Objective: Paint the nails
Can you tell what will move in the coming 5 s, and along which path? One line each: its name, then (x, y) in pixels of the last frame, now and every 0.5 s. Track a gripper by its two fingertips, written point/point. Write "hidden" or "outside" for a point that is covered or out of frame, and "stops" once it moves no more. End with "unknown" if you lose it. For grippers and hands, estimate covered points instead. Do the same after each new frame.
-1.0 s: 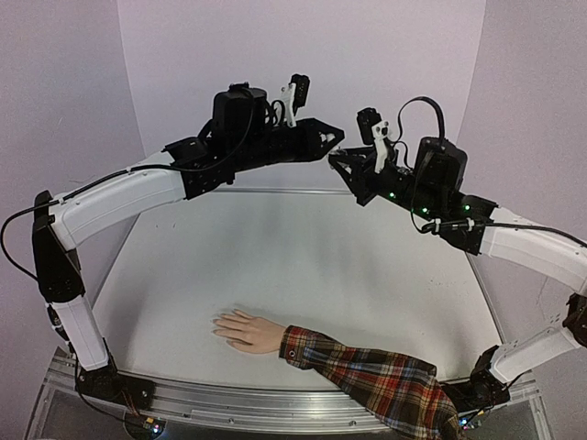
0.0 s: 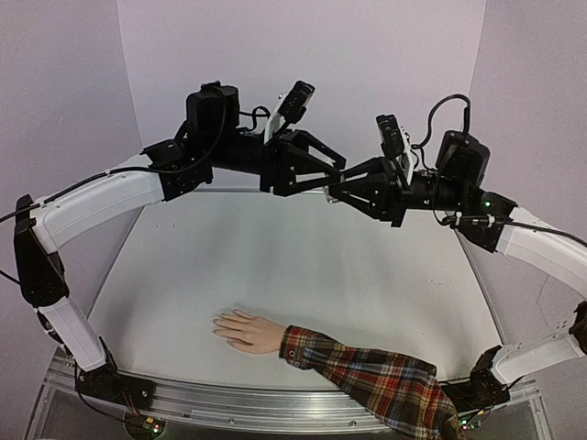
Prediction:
clear nail polish bottle: (333, 186) (331, 172) (329, 158) (330, 154) (336, 161) (341, 175) (343, 168) (342, 159) (343, 161) (347, 189) (336, 198)
left gripper: (339, 178)/(345, 162) (337, 162)/(340, 151) (335, 146)/(335, 139) (338, 142)/(338, 136) (342, 150)/(342, 142) (341, 166)/(344, 154) (336, 145)/(336, 138) (347, 147)/(347, 141) (350, 149)/(350, 143) (355, 174)/(359, 165) (349, 190)/(354, 174)
right gripper: (328, 192)/(340, 175) (326, 176)/(337, 163) (324, 161)/(333, 152) (324, 159)/(335, 149) (330, 167)/(343, 155) (335, 183)/(346, 169) (337, 175)/(347, 165) (336, 164)/(347, 155) (336, 166)/(349, 156) (344, 192)/(357, 177) (331, 204)/(344, 189)

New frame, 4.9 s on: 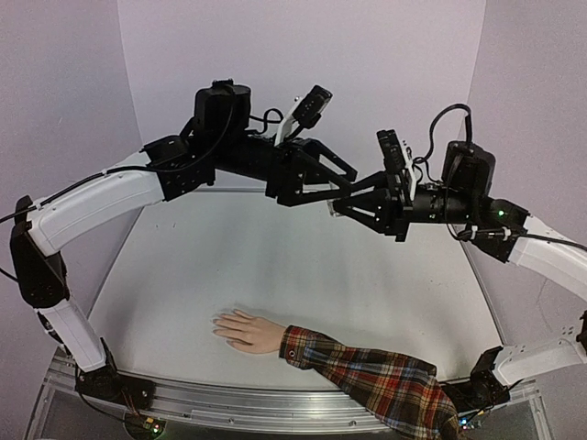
clear nail polish bottle: (337, 200) (334, 192) (332, 186) (329, 186) (328, 185) (262, 212) (211, 243) (200, 260) stops
left gripper: (350, 192)/(356, 174) (342, 183)/(346, 173) (335, 179)/(337, 175) (332, 184)/(335, 180) (329, 182)/(331, 177) (263, 208)/(264, 202) (215, 239)/(214, 231) (205, 257)/(204, 249) (208, 262)/(206, 248) (193, 228)/(186, 213) (165, 171)/(151, 169)
right gripper: (332, 205)/(345, 190) (329, 197)/(341, 185) (326, 191)/(337, 181) (325, 192)/(335, 181) (320, 196)/(335, 177) (346, 209)/(372, 187) (384, 222)/(417, 207) (411, 227)/(444, 221) (423, 227)/(449, 225) (443, 224)/(459, 224) (469, 217)/(482, 218)

